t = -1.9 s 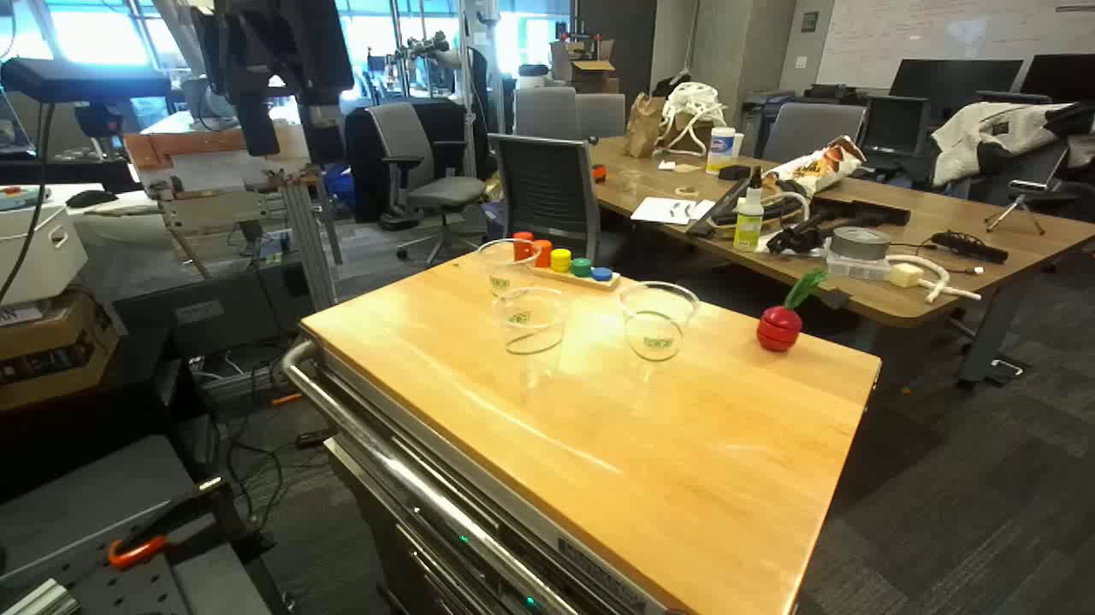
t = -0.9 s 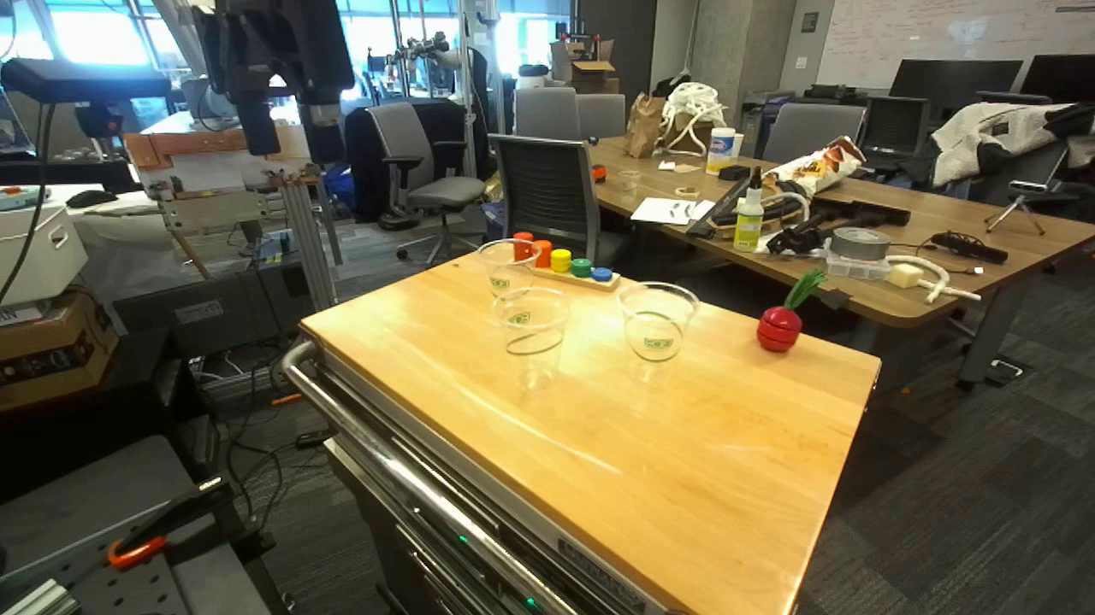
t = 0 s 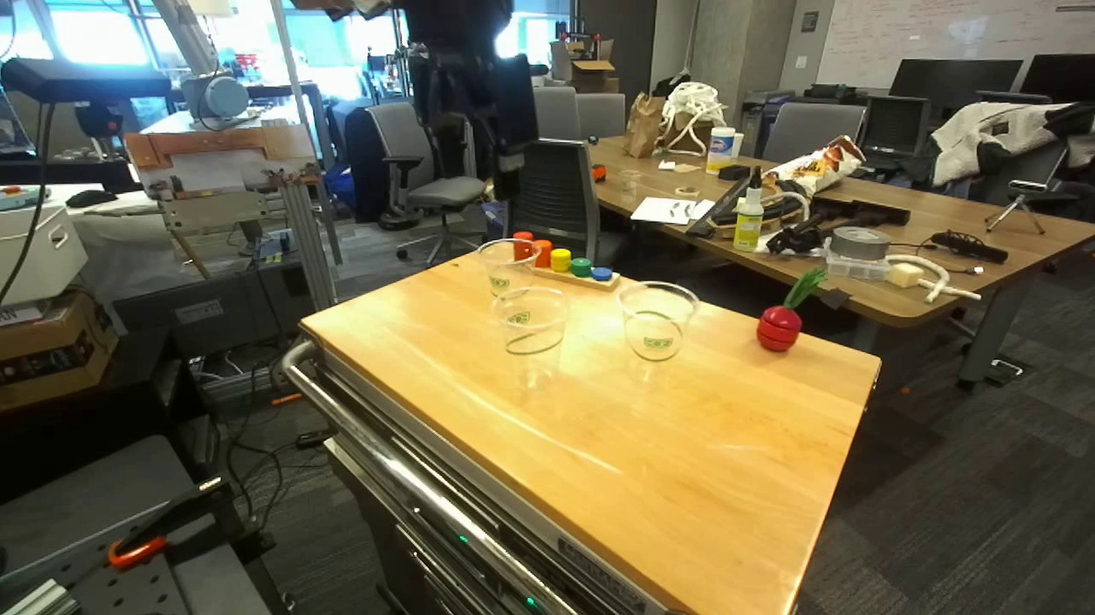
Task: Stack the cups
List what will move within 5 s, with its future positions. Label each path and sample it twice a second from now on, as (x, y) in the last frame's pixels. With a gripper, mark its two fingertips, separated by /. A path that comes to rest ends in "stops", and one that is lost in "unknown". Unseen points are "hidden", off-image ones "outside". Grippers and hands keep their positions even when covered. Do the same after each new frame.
clear plastic cup: (655, 323) (655, 323) (655, 323) (655, 323) (654, 323) (652, 318) (644, 299) (629, 243) (585, 206) (510, 213) (506, 232)
gripper: (510, 200)/(458, 182) (605, 250)/(557, 226) (670, 279)/(624, 250) (679, 324)/(635, 290) (670, 341)/(645, 313) (668, 323)/(664, 318) (653, 308)/(652, 305) (637, 235)/(637, 232) (585, 187)/(585, 184) (495, 204)/(496, 201) (474, 241)/(474, 237)

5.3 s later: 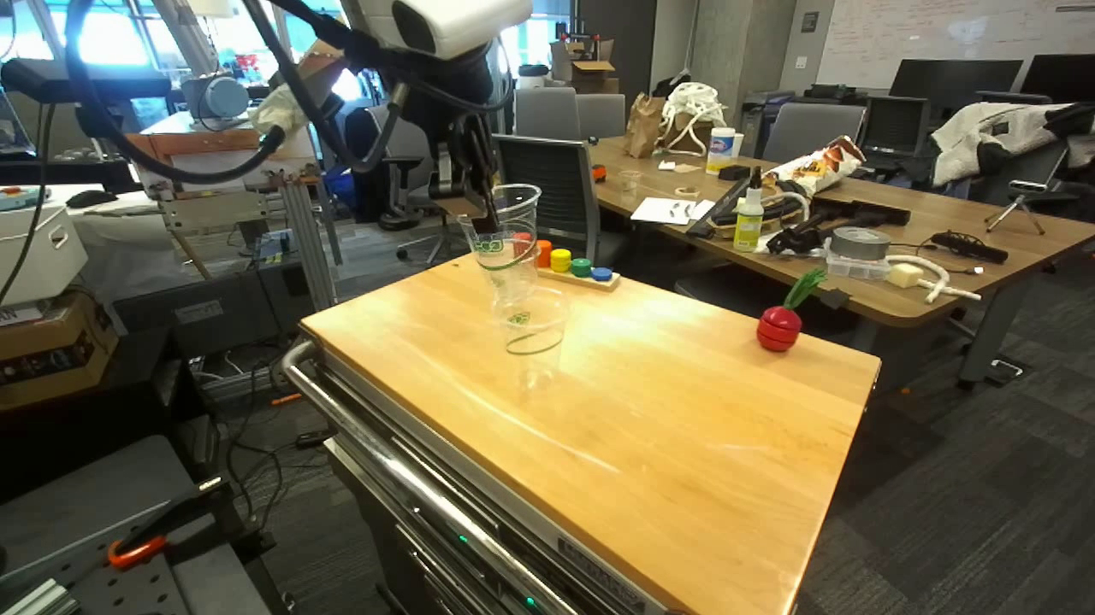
clear plastic cup: (505, 243) (518, 275) (532, 308) (541, 330) stops
gripper: (487, 232)/(488, 228) (496, 247)/(497, 243) (524, 275)/(524, 272) (555, 269)/(556, 236) (542, 233)/(534, 187) (508, 194)/(491, 166) (511, 197)/(494, 169) (517, 199)/(498, 172) (541, 235)/(515, 212) (546, 254)/(518, 233) (550, 275)/(535, 264)

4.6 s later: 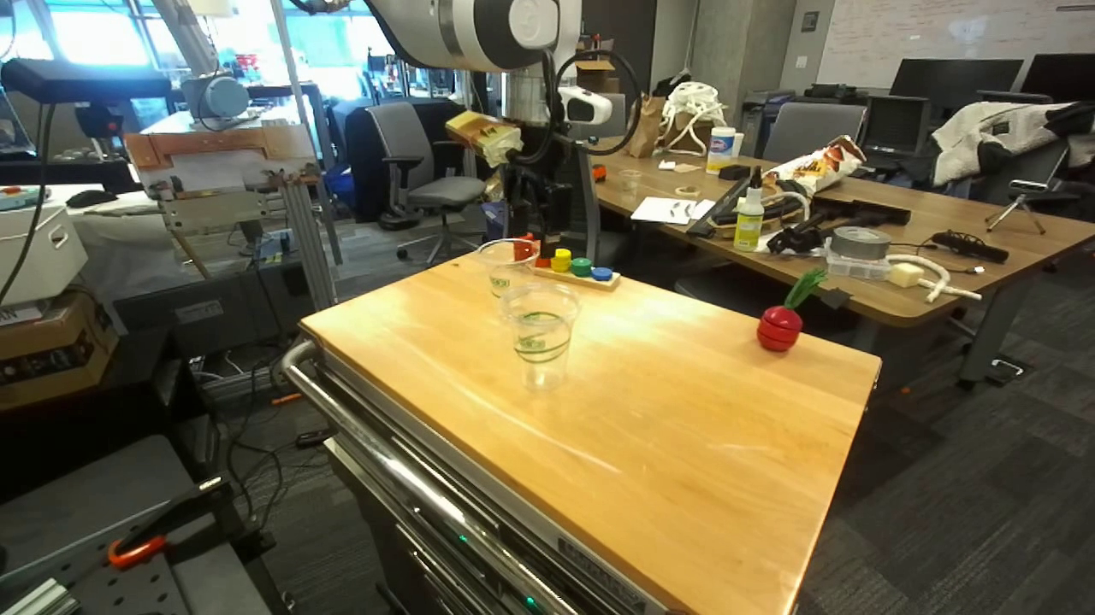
clear plastic cup: (510, 275) (517, 273) (524, 262) (539, 236) (544, 204) (508, 210) (489, 220) (534, 213) (555, 219) (540, 245) (537, 274)
gripper: (547, 258)/(520, 239) (548, 275)/(538, 267) (542, 258)/(540, 256) (553, 223)/(552, 221) (566, 190)/(565, 188) (511, 191)/(511, 188) (454, 226)/(456, 222) (526, 203)/(528, 198) (539, 203)/(540, 199) (530, 231)/(532, 228) (526, 251)/(527, 248)

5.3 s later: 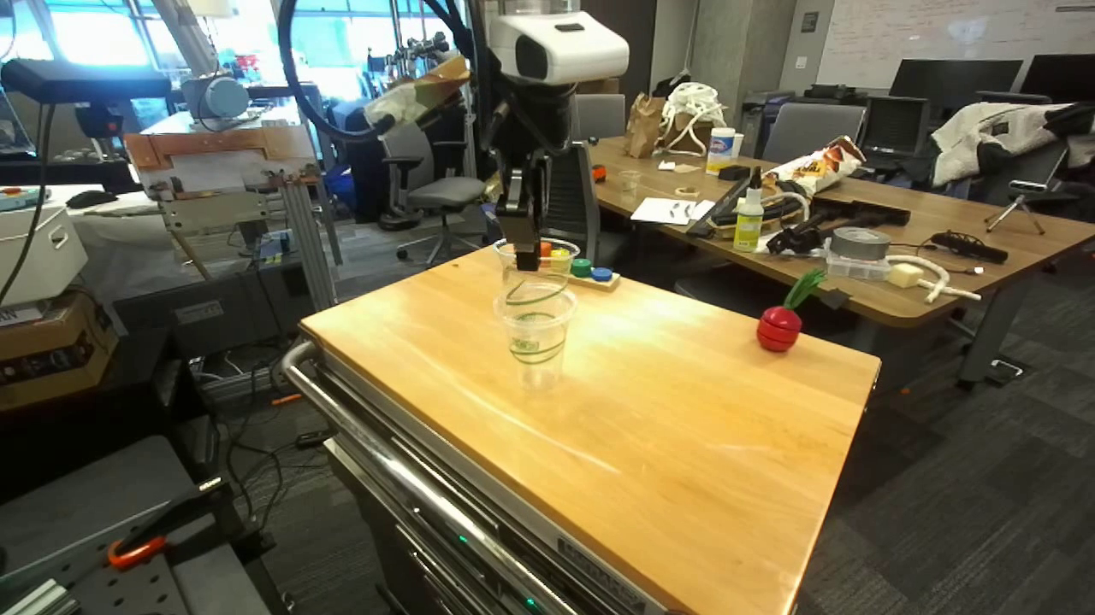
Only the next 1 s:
clear plastic cup: (536, 289) (536, 328) (536, 328)
gripper: (529, 271)/(530, 267) (530, 281)/(536, 255) (509, 203)/(493, 174)

